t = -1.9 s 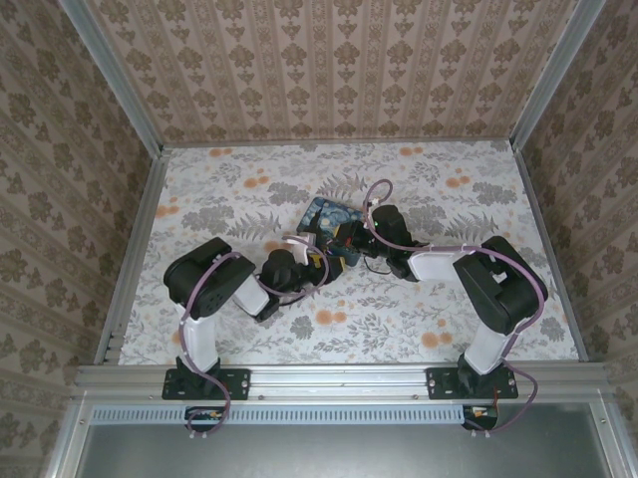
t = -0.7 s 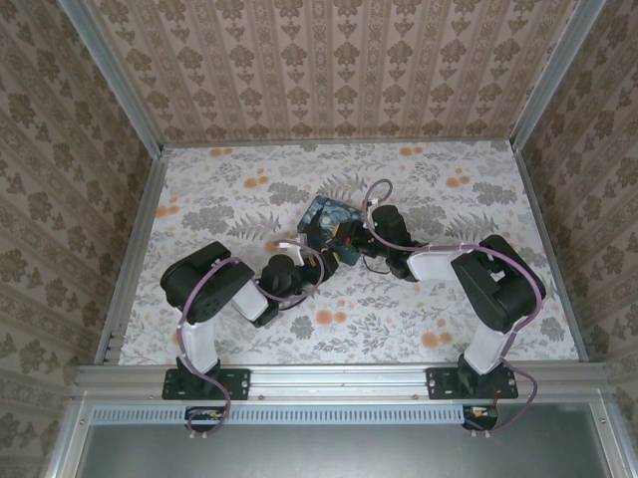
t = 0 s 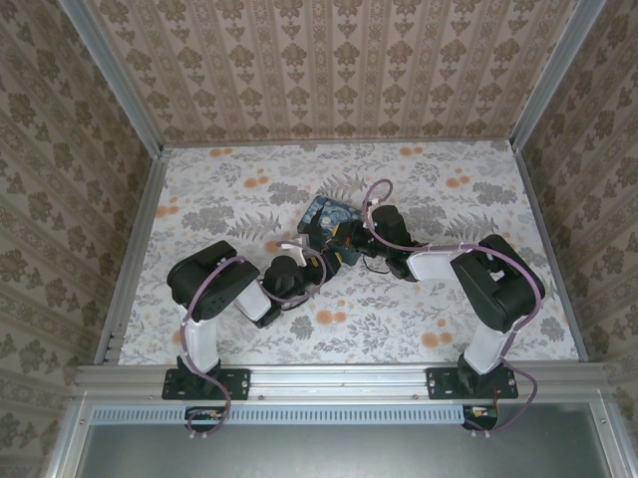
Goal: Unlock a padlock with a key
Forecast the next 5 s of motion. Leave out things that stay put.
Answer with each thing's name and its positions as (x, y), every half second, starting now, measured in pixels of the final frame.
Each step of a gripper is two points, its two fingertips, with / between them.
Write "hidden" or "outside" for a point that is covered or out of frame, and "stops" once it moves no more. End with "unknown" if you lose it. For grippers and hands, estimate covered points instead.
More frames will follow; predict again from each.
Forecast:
blue Starry Night tin box: (332, 230) (332, 229) (332, 229) (332, 228) (332, 233) (333, 238) (332, 243) stops
small metal padlock: (327, 247) (327, 246) (327, 245) (327, 245) (327, 254) (327, 264) (327, 272) stops
robot's left gripper: (328, 255)/(340, 252) (325, 250)/(334, 247) (327, 250)/(335, 248) (329, 250)/(332, 249) (329, 251)/(331, 251) (329, 263)/(330, 263) stops
robot's right gripper: (334, 228)/(334, 228) (334, 228)/(334, 228) (333, 228)/(334, 228) (333, 227)/(334, 228) (340, 233)/(340, 233) (360, 268)/(360, 268) (366, 288)/(366, 289) (360, 286)/(361, 286) (344, 284)/(344, 284) (337, 282)/(338, 282) (336, 280)/(337, 280)

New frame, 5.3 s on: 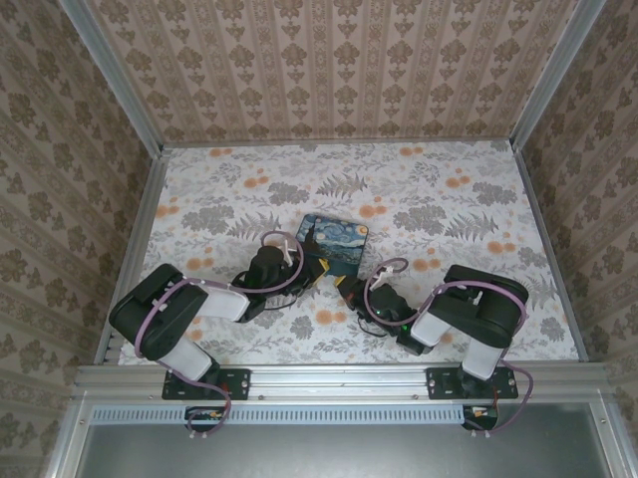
small metal padlock: (327, 274) (327, 274) (327, 274) (327, 274) (327, 274) (327, 273) (328, 273) (328, 271) (330, 269) (333, 263) (333, 259)
small silver key: (317, 283) (317, 283) (317, 283) (317, 283) (317, 283) (317, 283) (318, 283) (321, 281) (325, 278) (332, 272) (335, 266)
robot's left gripper: (327, 265)/(328, 263) (327, 265)/(328, 264) (328, 264)/(329, 263) (329, 264)/(330, 263) (329, 264)/(330, 263) (328, 264)/(329, 263) (328, 263)/(329, 262) (329, 264)/(330, 263) (331, 260)/(331, 259) (335, 255)/(336, 254) (334, 253)/(335, 252)
robot's right gripper: (338, 278)/(338, 278) (336, 276)/(336, 276) (335, 274)/(336, 275) (334, 274)/(335, 275) (339, 277)/(339, 278) (337, 274)/(337, 274) (336, 273)/(336, 273) (335, 274)/(336, 275) (336, 269)/(337, 270) (343, 262)/(343, 262) (340, 260)/(340, 260)

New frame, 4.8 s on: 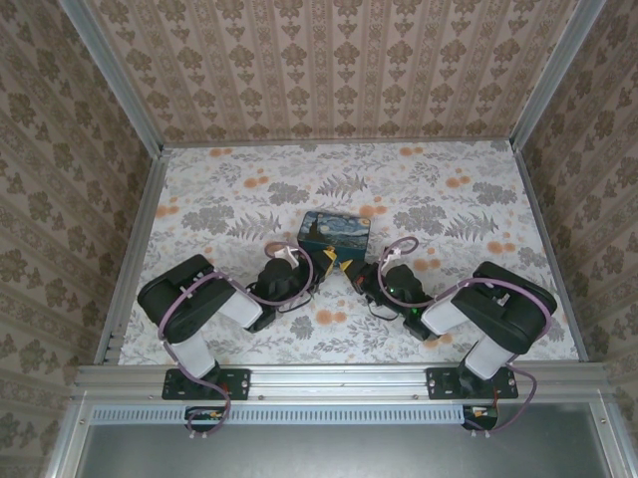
blue Starry Night tin box: (334, 236) (331, 234) (330, 234) (331, 235) (329, 236) (329, 238) (330, 246) stops
small metal padlock: (334, 260) (332, 258) (333, 258) (334, 260) (332, 262) (332, 265) (334, 272) stops
small silver key: (335, 268) (335, 265) (336, 265) (337, 267) (334, 269) (334, 271) (335, 278) stops
robot's left gripper: (335, 255)/(336, 254) (334, 252)/(334, 250) (335, 252)/(335, 251) (336, 257)/(336, 256) (333, 257)/(333, 256) (334, 258)/(334, 256) (334, 270)/(335, 269) (335, 272)/(336, 271) (334, 269)/(334, 268) stops
robot's right gripper: (343, 261)/(343, 262) (341, 257)/(341, 257) (342, 257)/(342, 258) (342, 262)/(343, 263) (339, 262)/(339, 262) (340, 262)/(340, 263) (341, 274)/(341, 275) (341, 276)/(342, 277) (339, 274)/(339, 274) (336, 269)/(337, 269) (334, 266)/(335, 270)

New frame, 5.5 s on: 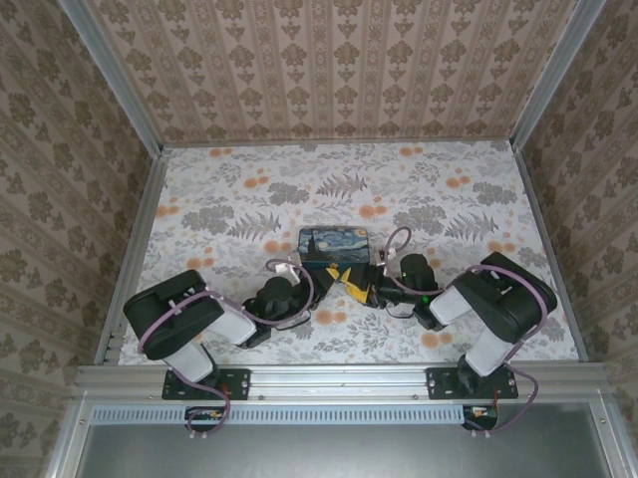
robot's right gripper: (342, 274)/(347, 284) (345, 273)/(348, 277) (344, 271)/(349, 278) (350, 267)/(363, 268) (348, 291)/(362, 285) (339, 294)/(353, 287) (339, 297)/(351, 290) (341, 289)/(350, 285) (342, 285)/(343, 285) (343, 287)/(343, 287) (338, 285)/(349, 282)

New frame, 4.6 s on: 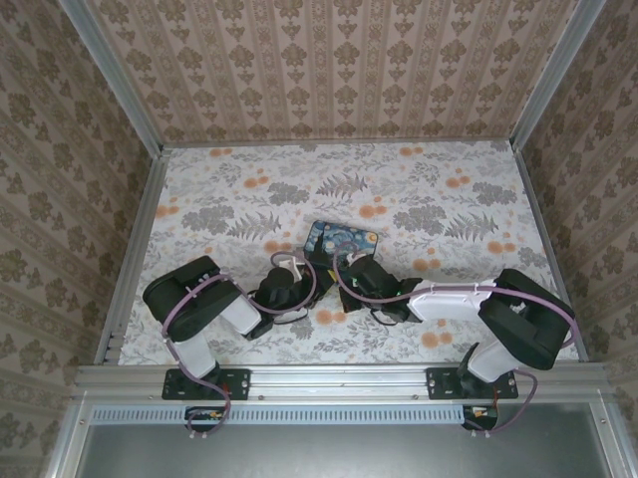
blue Starry Night tin box: (340, 254) (341, 254) (345, 259) (340, 253) (340, 248) (338, 246) (336, 245) (334, 244) stops
small metal padlock: (337, 282) (338, 281) hidden hidden (342, 277) (342, 273) (341, 271) (340, 269) stops
robot's left gripper: (338, 276)/(338, 275) (338, 278)/(339, 277) (339, 283)/(339, 282) (336, 283)/(337, 282) (317, 280)/(329, 273) (282, 268)/(302, 258) (286, 266)/(307, 257) (288, 267)/(308, 257) (289, 267)/(309, 257) (291, 266)/(311, 256) (307, 277)/(323, 273)
robot's right gripper: (342, 287)/(342, 287) (338, 279)/(349, 277) (336, 284)/(344, 281) (334, 283)/(346, 278) (346, 270)/(359, 269) (344, 267)/(358, 267) (338, 272)/(352, 270) (335, 271)/(345, 269) (340, 274)/(345, 273) (339, 273)/(340, 272) (337, 271)/(337, 271)

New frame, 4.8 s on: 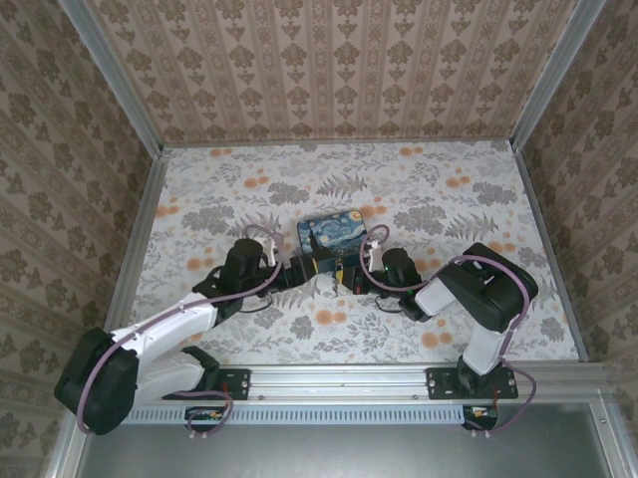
small metal padlock: (339, 265) (334, 269) (333, 270) (334, 269) (335, 267) (336, 267) (338, 268) (340, 271) (345, 272) (348, 273) (350, 273)
robot's left gripper: (298, 271)/(317, 263) (313, 285)/(325, 283) (321, 282)/(330, 281) (327, 281)/(333, 279) (331, 278)/(333, 277) (331, 278)/(331, 278) (319, 277)/(332, 276) (291, 260)/(311, 259) (262, 251)/(292, 247) (259, 247)/(291, 244) (277, 238)/(312, 244)

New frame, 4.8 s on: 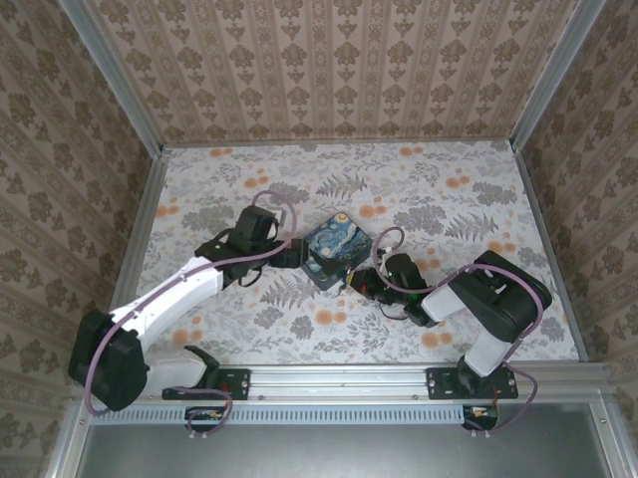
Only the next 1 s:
robot's left gripper: (268, 242)/(302, 244) (289, 232)/(324, 242) (295, 234)/(329, 248)

